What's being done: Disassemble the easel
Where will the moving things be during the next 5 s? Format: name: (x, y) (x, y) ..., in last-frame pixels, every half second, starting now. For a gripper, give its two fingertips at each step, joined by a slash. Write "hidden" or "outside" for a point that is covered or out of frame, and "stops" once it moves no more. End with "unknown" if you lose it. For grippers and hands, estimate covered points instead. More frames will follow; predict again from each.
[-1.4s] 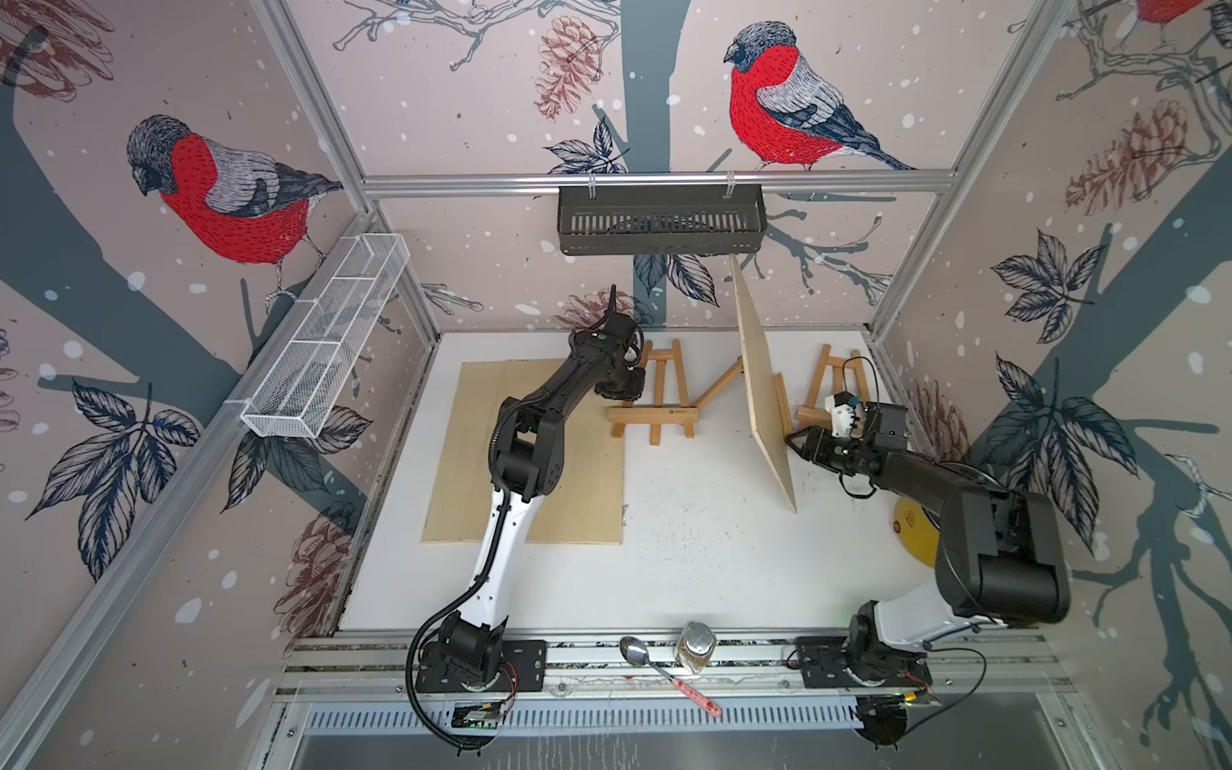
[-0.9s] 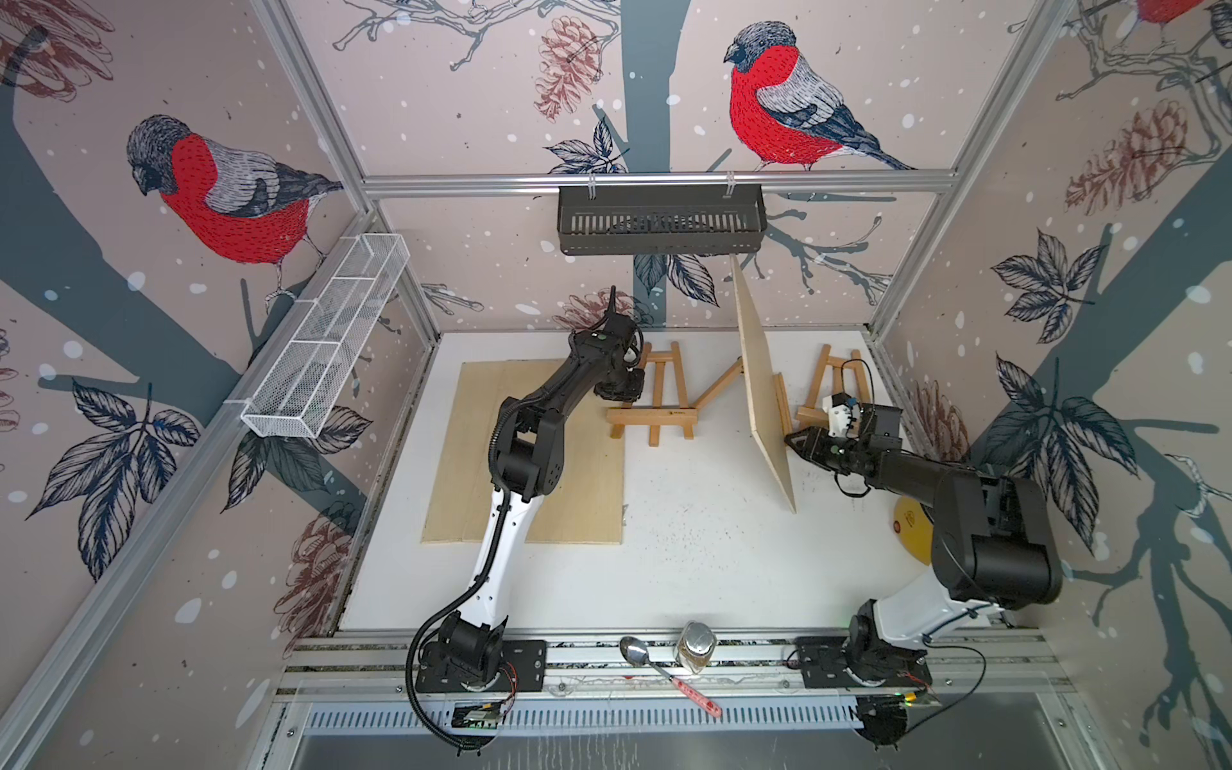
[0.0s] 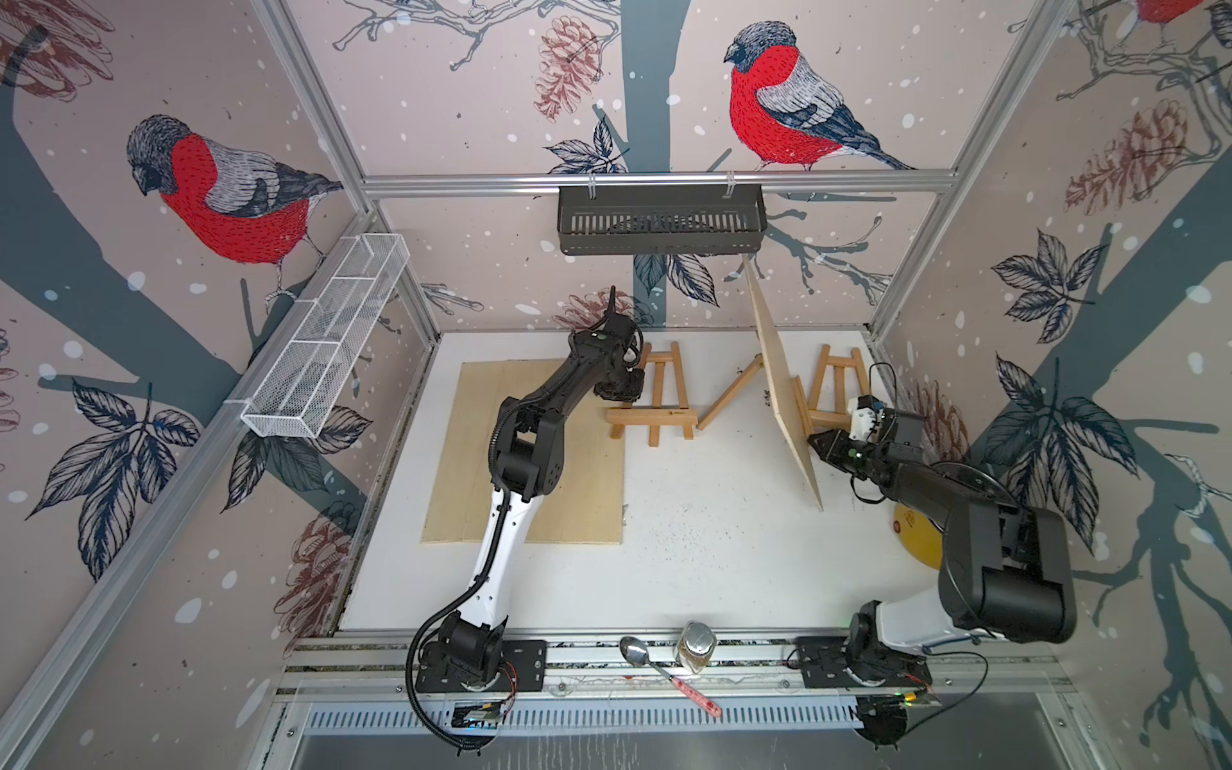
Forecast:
robot's left gripper: (629, 398)/(636, 398) (648, 396)/(655, 396) (641, 390)/(647, 391) (643, 389)/(650, 390) (643, 368)/(657, 369) (608, 351)/(620, 351) (514, 405)/(530, 403) (488, 426)/(512, 419) (487, 418)/(496, 413) (457, 407)/(457, 407) (451, 415)/(451, 415)
robot's right gripper: (811, 439)/(817, 442) (811, 443)/(817, 446) (810, 443)/(816, 446) (809, 440)/(819, 447) (808, 434)/(824, 444) (828, 383)/(855, 388) (843, 389)/(871, 380) (644, 455)/(666, 424) (605, 467)/(612, 461) (613, 469)/(619, 464) (625, 458)/(630, 454)

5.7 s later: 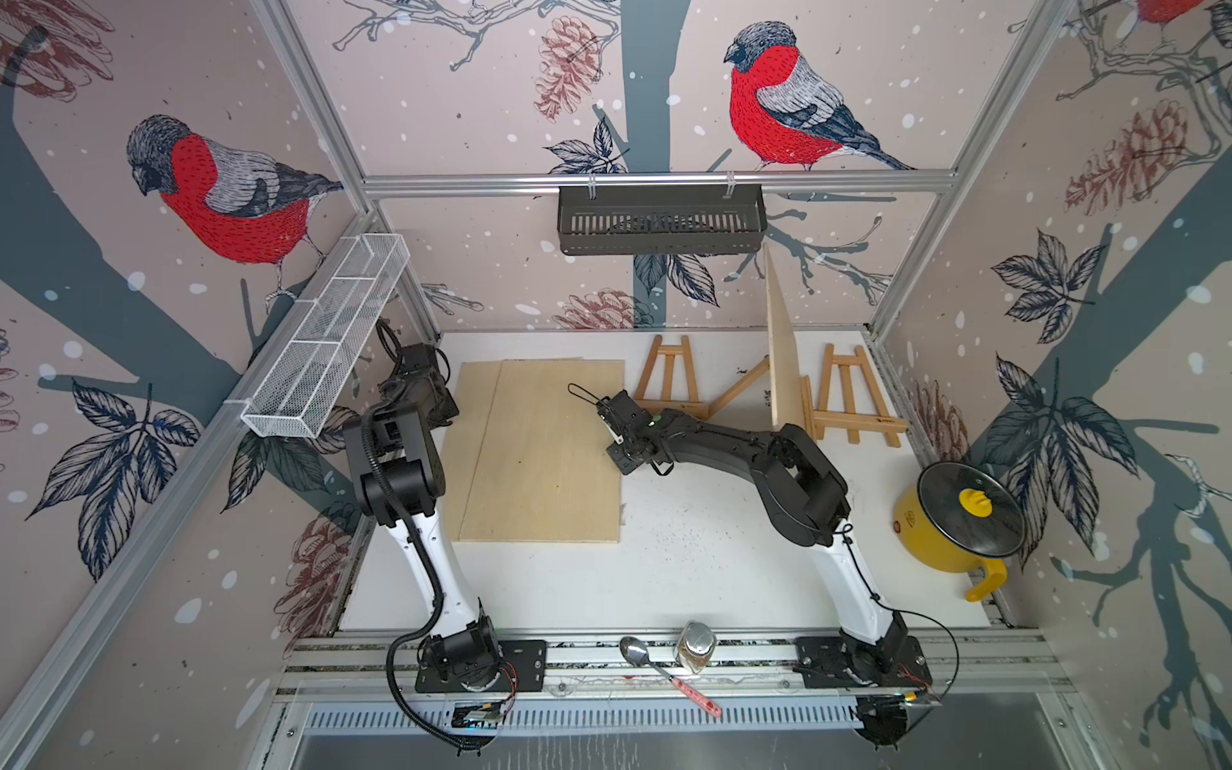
plywood board: (551, 449) (537, 443) (527, 443) (519, 443) stops
robot's left gripper: (430, 422)/(431, 422) (436, 415)/(436, 415) (438, 414)/(439, 414) (440, 414)/(441, 414) (442, 415)/(443, 414) (444, 418)/(445, 418) (440, 429)/(441, 428) (426, 463)/(427, 462) (416, 473)/(416, 473) stops
robot's right gripper: (623, 453)/(628, 449) (608, 442)/(614, 438) (598, 440)/(604, 435) (588, 438)/(595, 433) (582, 438)/(589, 432) (579, 438)/(590, 430) (588, 448)/(603, 437) (593, 475)/(607, 462) (583, 483)/(598, 469) stops

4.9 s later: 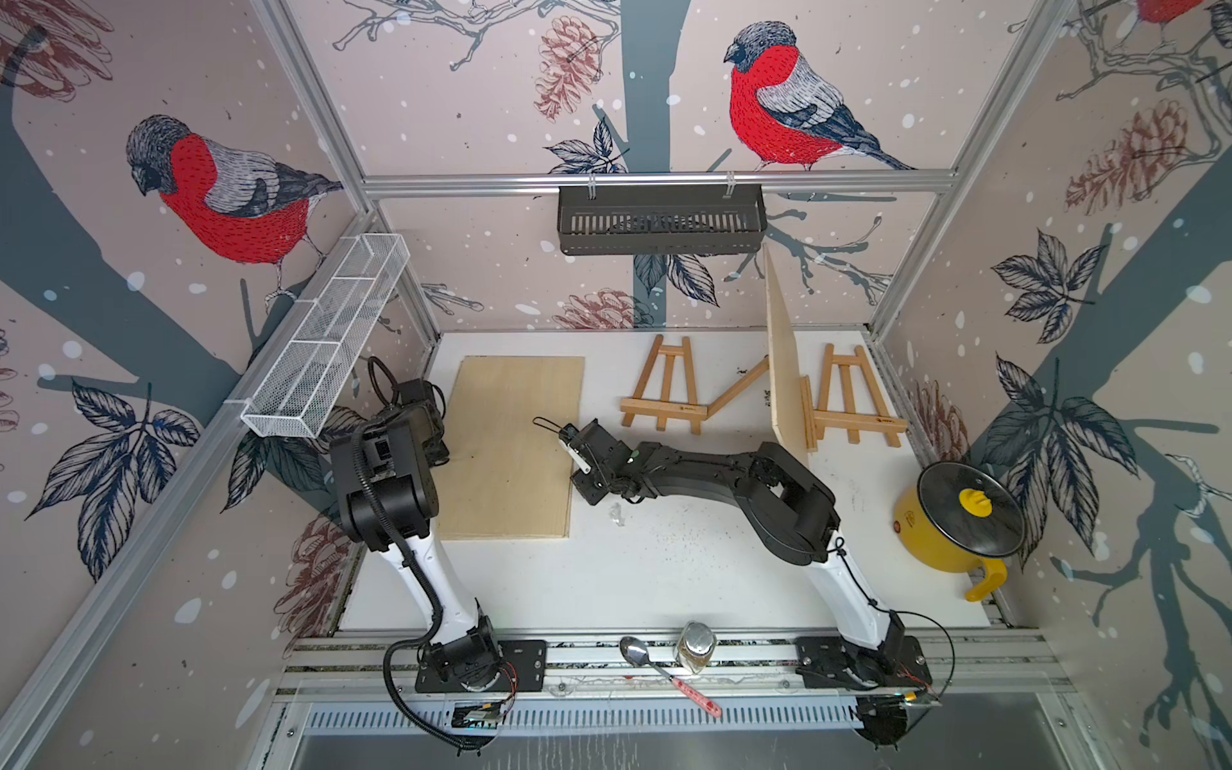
robot's left gripper: (417, 476)/(417, 476) (418, 477)/(419, 477) (419, 477)/(419, 476) (435, 478)/(436, 477) (434, 484)/(435, 484) (429, 436)/(430, 436) (472, 413)/(473, 412) (562, 404)/(564, 404) (584, 388)/(595, 388) (631, 402)/(636, 402) (667, 359)/(668, 359)
robot's right gripper: (579, 486)/(595, 472) (582, 485)/(598, 471) (585, 477)/(601, 463) (587, 472)/(605, 458) (588, 468)/(606, 454) (608, 450)/(627, 436) (602, 441)/(621, 426) (633, 420)/(656, 399) (795, 350)/(832, 344) (834, 374)/(865, 380) (846, 379)/(876, 389)

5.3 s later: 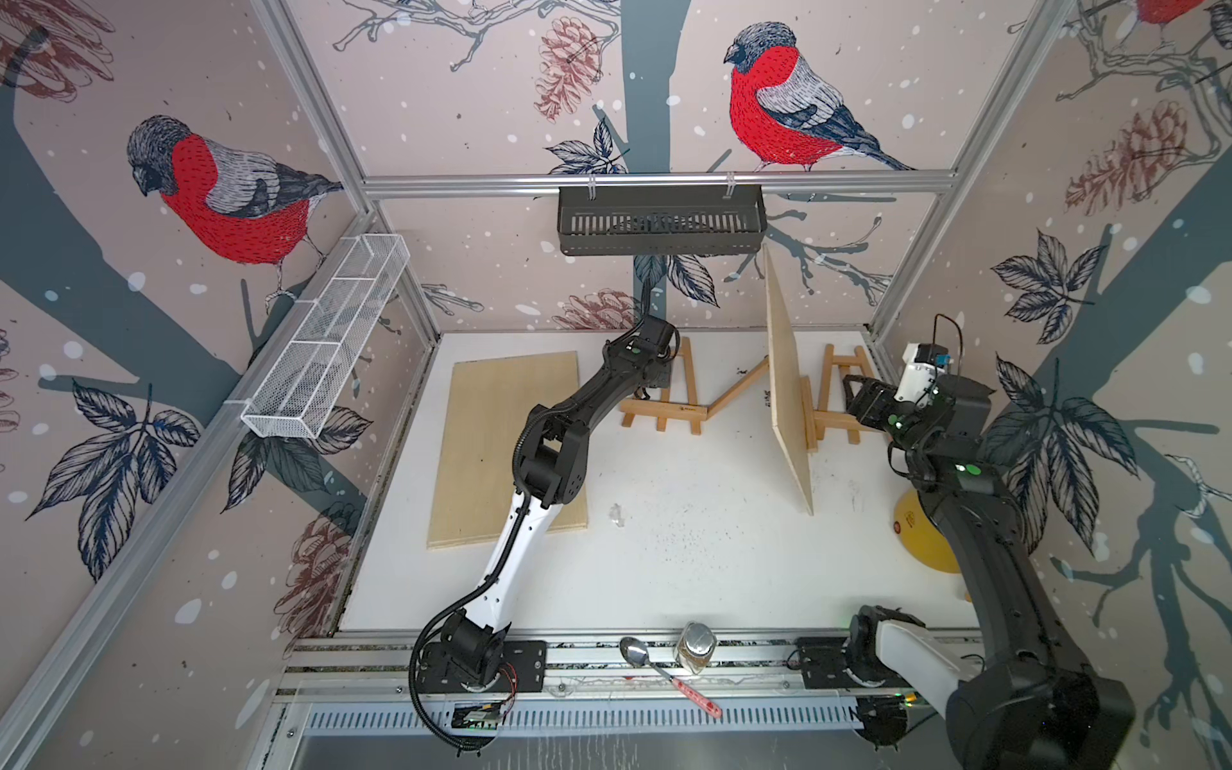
plywood board: (785, 379) (785, 379) (785, 379) (785, 379) (785, 379) (785, 379) (785, 379) (785, 379) (785, 379) (782, 387) (772, 416)
wooden easel: (774, 395) (774, 395) (774, 395) (774, 395) (774, 395) (774, 395) (774, 395) (774, 395) (774, 395) (768, 400) (758, 424)
robot's left gripper: (651, 373)/(653, 373) (642, 373)/(644, 374) (632, 373)/(634, 373) (633, 357)/(645, 358) (636, 370)/(652, 373) (619, 368)/(633, 369) (618, 366)/(631, 366) (619, 335)/(630, 335) (604, 367)/(616, 368) (577, 372)/(590, 372) (571, 375)/(584, 374)
robot's right gripper: (847, 378)/(877, 388) (839, 382)/(868, 392) (835, 382)/(863, 392) (833, 385)/(861, 395) (834, 383)/(862, 393) (833, 384)/(860, 394) (823, 408)/(849, 420) (807, 422)/(825, 433) (806, 428)/(818, 435) (805, 436)/(811, 439) (796, 461)/(802, 464)

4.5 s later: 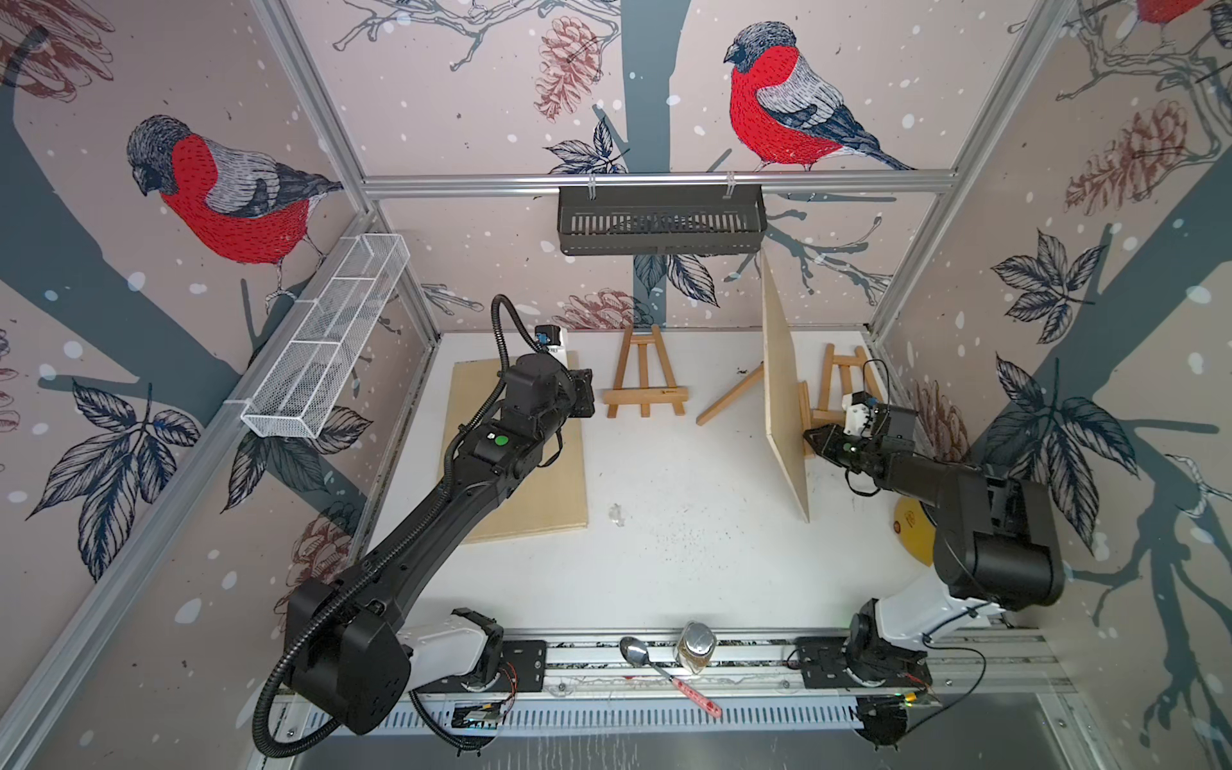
plywood board: (782, 387) (772, 416) (724, 423) (691, 427) (685, 425) (685, 425) (685, 425) (685, 425) (682, 424) (667, 421) (643, 406)
wooden easel: (768, 400) (758, 424) (713, 428) (682, 430) (678, 429) (678, 429) (678, 429) (677, 429) (674, 428) (665, 426) (660, 425)
robot's left gripper: (577, 372)/(590, 372) (571, 375)/(584, 374) (574, 367)/(589, 366) (582, 356)/(597, 355) (621, 355)/(636, 353) (650, 355)/(668, 353) (649, 356)/(667, 354) (650, 367)/(661, 366) (667, 361)/(669, 360) (665, 363)/(669, 362) (664, 353)/(668, 352)
robot's right gripper: (805, 436)/(811, 439) (796, 461)/(802, 464) (750, 469)/(756, 471) (717, 463)/(730, 466) (774, 403)/(802, 408) (769, 412)/(796, 416) (770, 415)/(796, 419) stops

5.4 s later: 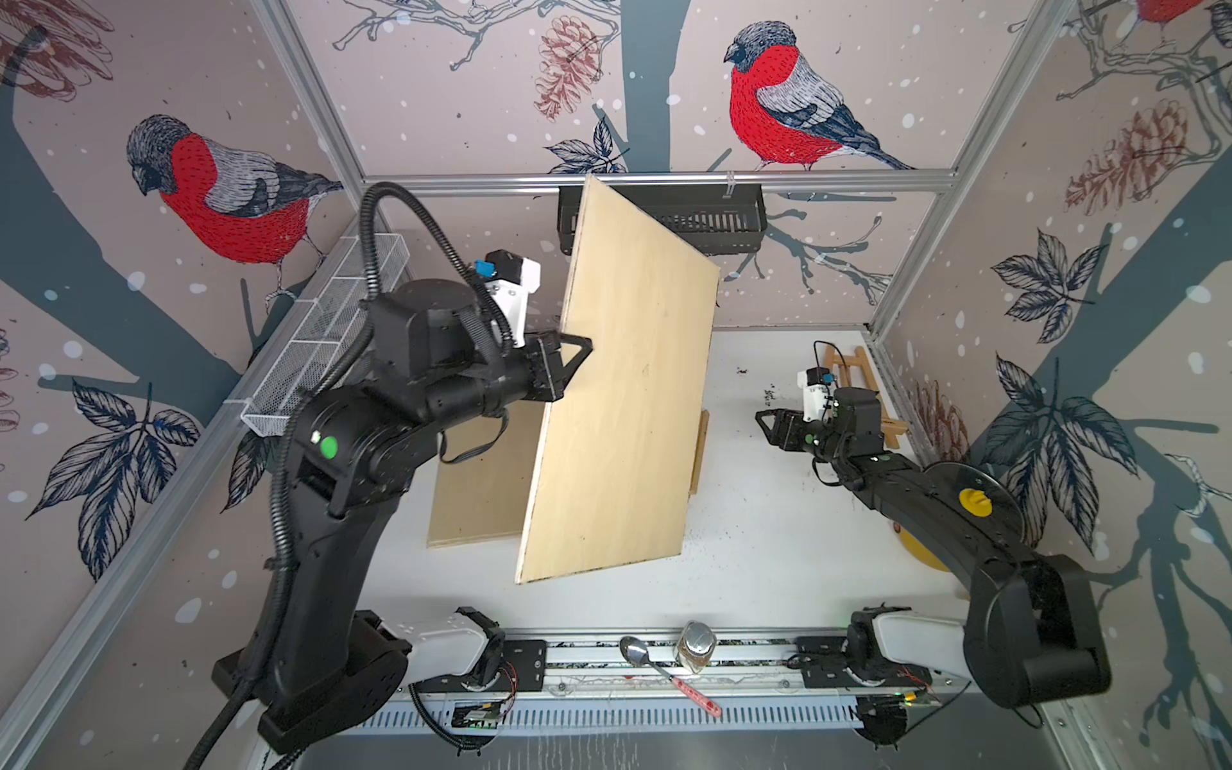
plywood board: (624, 387) (539, 447) (535, 439) (531, 440) (527, 441) (526, 439) (526, 436) (524, 434) (520, 425) (516, 414) (526, 410)
robot's left gripper: (585, 343)/(589, 343) (503, 389)/(508, 388) (506, 388)/(510, 386) (498, 375)/(501, 373) (492, 391)/(494, 390) (479, 403)/(481, 402) (478, 405)/(480, 403) (470, 403)/(473, 401) (462, 400)/(467, 396) (458, 393)/(465, 388) (476, 402)/(484, 396)
robot's right gripper: (757, 416)/(781, 418) (754, 414)/(779, 415) (752, 417)/(777, 418) (748, 415)/(774, 415) (744, 417)/(771, 417) (742, 419)/(768, 420) (737, 422)/(763, 422) (728, 423)/(753, 422) (723, 423)/(748, 423) stops

